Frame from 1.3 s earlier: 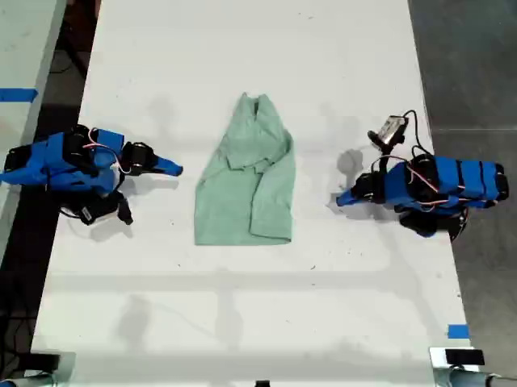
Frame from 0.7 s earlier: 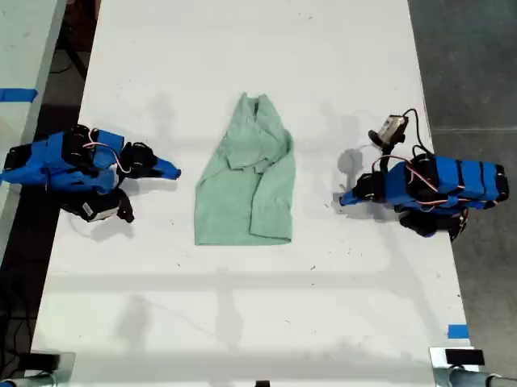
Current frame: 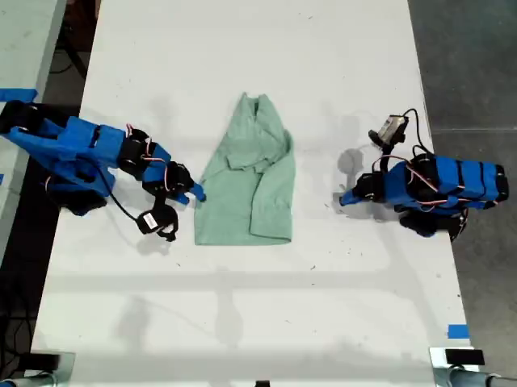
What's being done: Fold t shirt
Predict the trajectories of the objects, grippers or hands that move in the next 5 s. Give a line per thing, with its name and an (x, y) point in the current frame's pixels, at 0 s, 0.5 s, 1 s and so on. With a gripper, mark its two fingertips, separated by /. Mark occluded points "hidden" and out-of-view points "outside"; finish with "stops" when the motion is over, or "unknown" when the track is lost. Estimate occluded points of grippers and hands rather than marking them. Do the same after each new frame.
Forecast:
robot's left gripper: (196, 203)/(204, 201) (200, 206)/(211, 204) (203, 204)/(204, 204) (217, 195)/(217, 195) (248, 194)/(253, 194) (238, 170)/(238, 170) (192, 180)/(192, 180) (179, 178)/(179, 178) stops

